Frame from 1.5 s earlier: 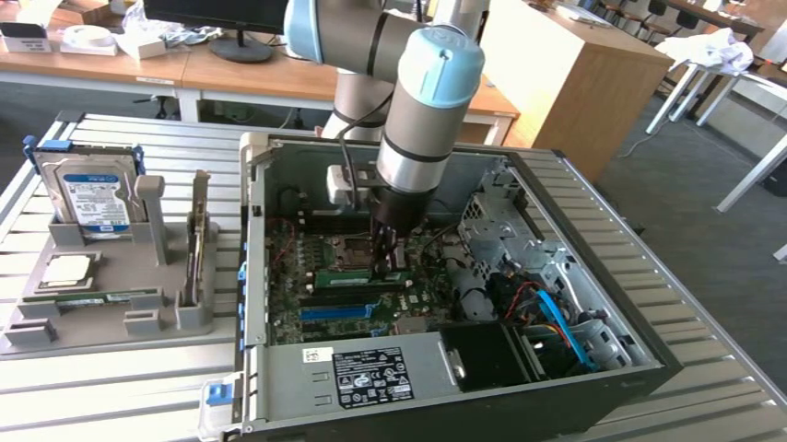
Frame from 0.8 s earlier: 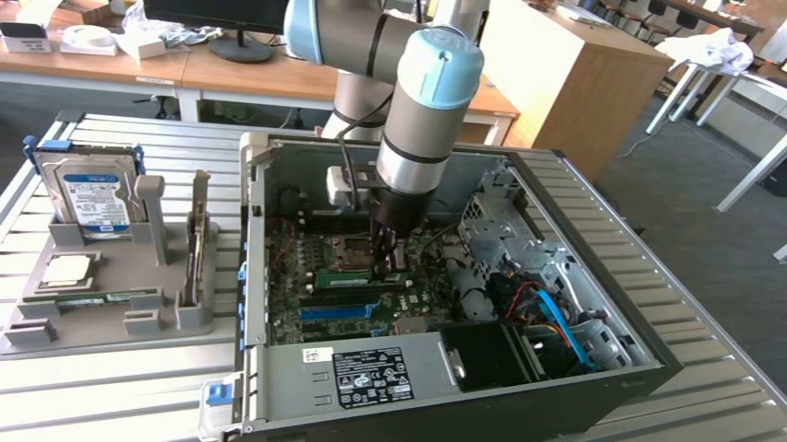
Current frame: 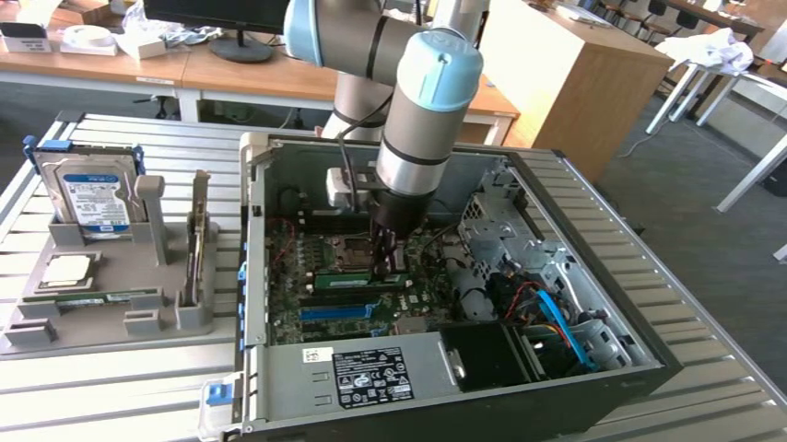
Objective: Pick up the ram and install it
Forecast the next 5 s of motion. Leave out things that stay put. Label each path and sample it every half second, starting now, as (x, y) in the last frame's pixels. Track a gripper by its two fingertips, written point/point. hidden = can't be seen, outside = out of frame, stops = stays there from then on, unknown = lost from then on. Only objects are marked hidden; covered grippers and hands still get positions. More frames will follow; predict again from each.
gripper: (375, 280)/(375, 281) (375, 280)/(375, 281) (375, 280)/(375, 281) (374, 277)/(376, 284) (374, 276)/(376, 285) (374, 276)/(376, 285) (375, 274)/(377, 283) (376, 270)/(378, 279) (377, 265)/(380, 273) (379, 259)/(381, 268) (381, 253)/(383, 262)

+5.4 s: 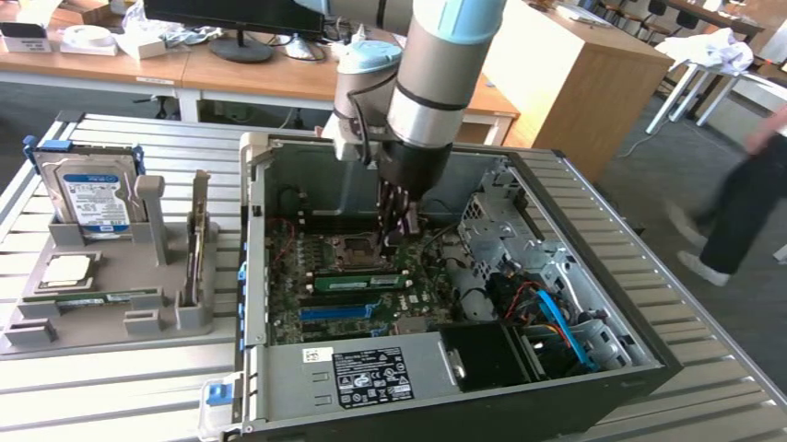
gripper: (383, 247)/(385, 255) (385, 239)/(387, 248) (387, 232)/(390, 241) (389, 227)/(391, 236) (390, 222)/(393, 231) (392, 216)/(395, 224) (393, 210)/(396, 219) stops

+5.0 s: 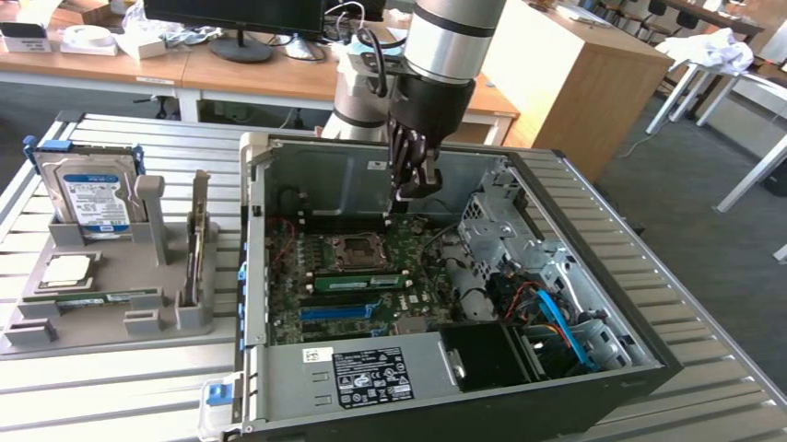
gripper: (395, 209)/(396, 213) (396, 211)/(396, 211) (396, 211)/(396, 211) (396, 211)/(396, 211) (398, 211)/(398, 211) (406, 211)/(406, 211) (413, 211)/(413, 212) (417, 212)/(417, 212) stops

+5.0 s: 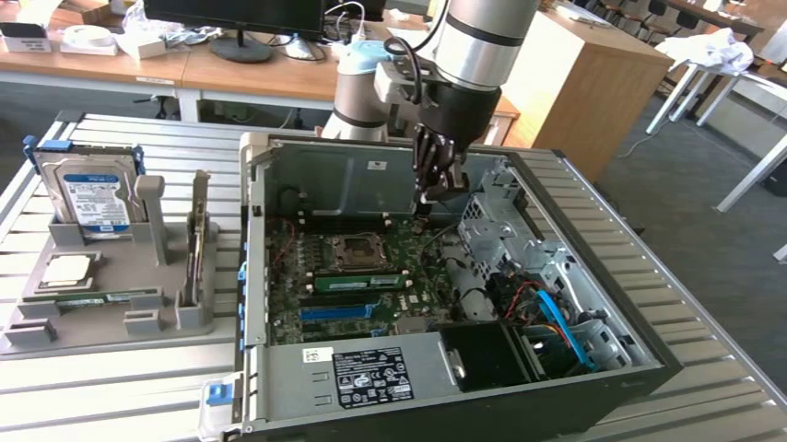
gripper: (420, 213)/(420, 213) (419, 214)/(419, 214) (419, 216)/(419, 216) (418, 217)/(418, 217) (418, 219)/(418, 219) (417, 220)/(417, 220) (417, 222)/(417, 222) (416, 223)/(416, 223) stops

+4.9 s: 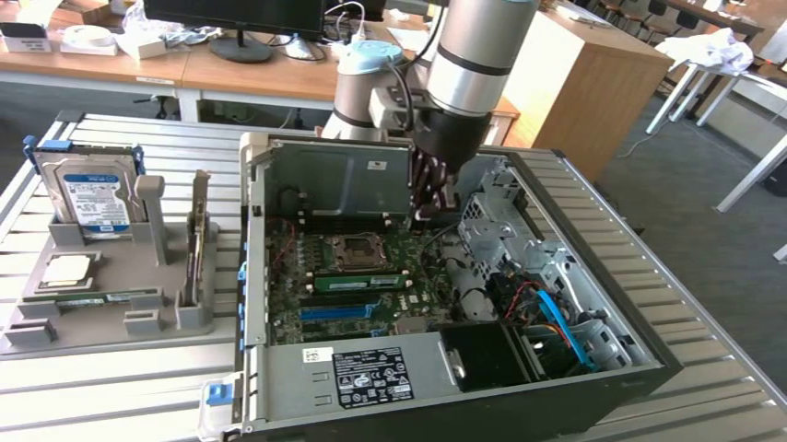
gripper: (414, 229)/(415, 229) (414, 231)/(414, 231) (413, 232)/(413, 233) (413, 234)/(413, 234) (412, 236)/(412, 236) (412, 237)/(412, 238) (411, 239)/(411, 239) (410, 241)/(410, 241) stops

